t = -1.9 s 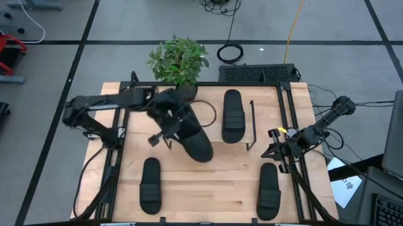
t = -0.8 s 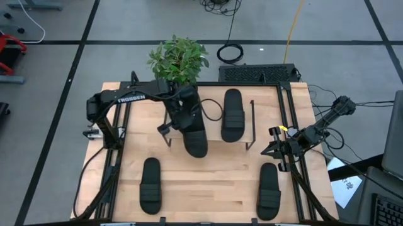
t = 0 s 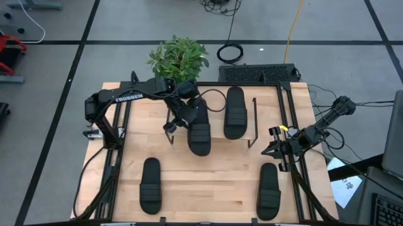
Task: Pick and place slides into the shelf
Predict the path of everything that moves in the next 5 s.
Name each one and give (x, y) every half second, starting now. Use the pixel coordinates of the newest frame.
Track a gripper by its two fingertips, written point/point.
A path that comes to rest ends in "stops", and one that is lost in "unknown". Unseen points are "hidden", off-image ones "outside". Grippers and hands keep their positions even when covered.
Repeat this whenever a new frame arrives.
robot's left gripper: (193, 126)/(189, 129) (195, 120)/(190, 127) (194, 126)/(189, 135) (196, 129)/(197, 138) (202, 131)/(203, 137) (200, 131)/(203, 142) (199, 135)/(200, 146) (199, 127)/(200, 136) (199, 133)/(199, 134) (199, 129)/(199, 129) (201, 128)/(201, 128)

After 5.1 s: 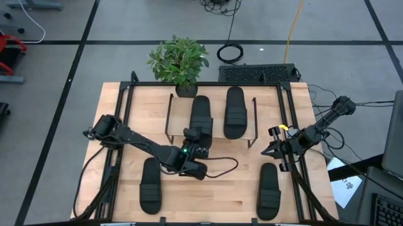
black slide sandal: (201, 123) (202, 121) (206, 120) (207, 121) (206, 121) (206, 122) (205, 123) (205, 121) (207, 118) (207, 117) (206, 114)
robot's left gripper: (202, 127)/(202, 127) (203, 125)/(203, 125) (207, 123)/(207, 123) (208, 126)/(208, 126) (207, 123)/(208, 128) (205, 127)/(206, 133) (206, 125)/(206, 131) (206, 119)/(206, 125) (206, 118)/(206, 119) (206, 117)/(206, 120) (206, 114)/(206, 117)

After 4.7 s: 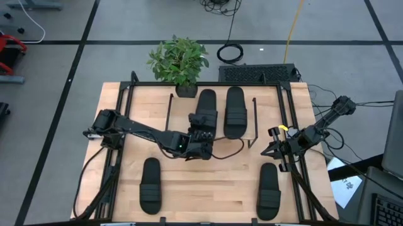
robot's left gripper: (206, 115)/(206, 118) (207, 116)/(207, 120) (206, 114)/(207, 122) (205, 113)/(205, 122) (197, 118)/(201, 125) (174, 135)/(175, 136) (171, 157)/(171, 157) (177, 136)/(177, 136) (164, 127)/(164, 127) (156, 129)/(156, 129) (156, 137)/(156, 137)
robot's right gripper: (262, 154)/(262, 154) (262, 154)/(262, 154) (262, 154)/(262, 154) (262, 154)/(262, 154) (262, 154)/(262, 154) (262, 154)/(262, 154) (262, 154)/(262, 154) (263, 153)/(263, 153) (266, 148)/(266, 148) (265, 145)/(265, 145) (266, 144)/(266, 144)

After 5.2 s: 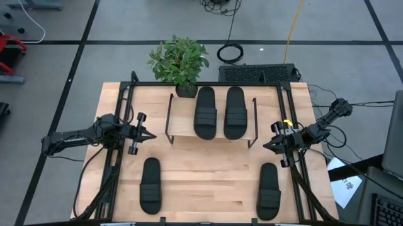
robot's left gripper: (156, 138)/(156, 138) (157, 138)/(157, 138) (156, 129)/(156, 129) stops
robot's right gripper: (266, 145)/(266, 145) (260, 149)/(260, 149) (262, 147)/(262, 147) (264, 146)/(264, 146) (266, 145)/(264, 140) (259, 157)/(257, 153) (256, 169)/(255, 165) (256, 177)/(255, 174) (259, 186)/(259, 184) (260, 188)/(260, 186) (264, 194)/(264, 190)

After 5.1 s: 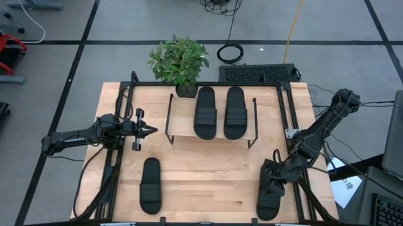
black slide sandal: (268, 192) (268, 192) (268, 192) (268, 192) (267, 192) (263, 192) (256, 191) (247, 191) (237, 188) (234, 183) (230, 175)
robot's right gripper: (266, 195)/(267, 190) (265, 195)/(265, 190) (269, 197)/(269, 192) (267, 200)/(267, 196) (267, 200)/(267, 200) (262, 202)/(262, 202) (255, 200)/(255, 200) (245, 200)/(245, 200) (233, 197)/(233, 197) (229, 193)/(229, 193) (226, 185)/(226, 185)

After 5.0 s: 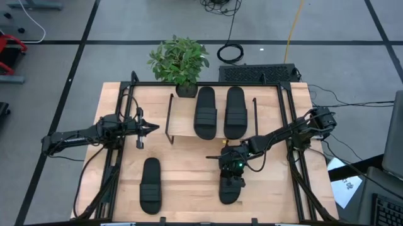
robot's right gripper: (226, 185)/(226, 185) (224, 183)/(224, 181) (224, 183)/(223, 179) (223, 181)/(222, 176) (228, 192)/(225, 185) (227, 197)/(227, 190) (226, 174)/(227, 170) (222, 186)/(222, 185) (225, 194)/(225, 194) (228, 200)/(228, 200) (230, 193)/(230, 193)

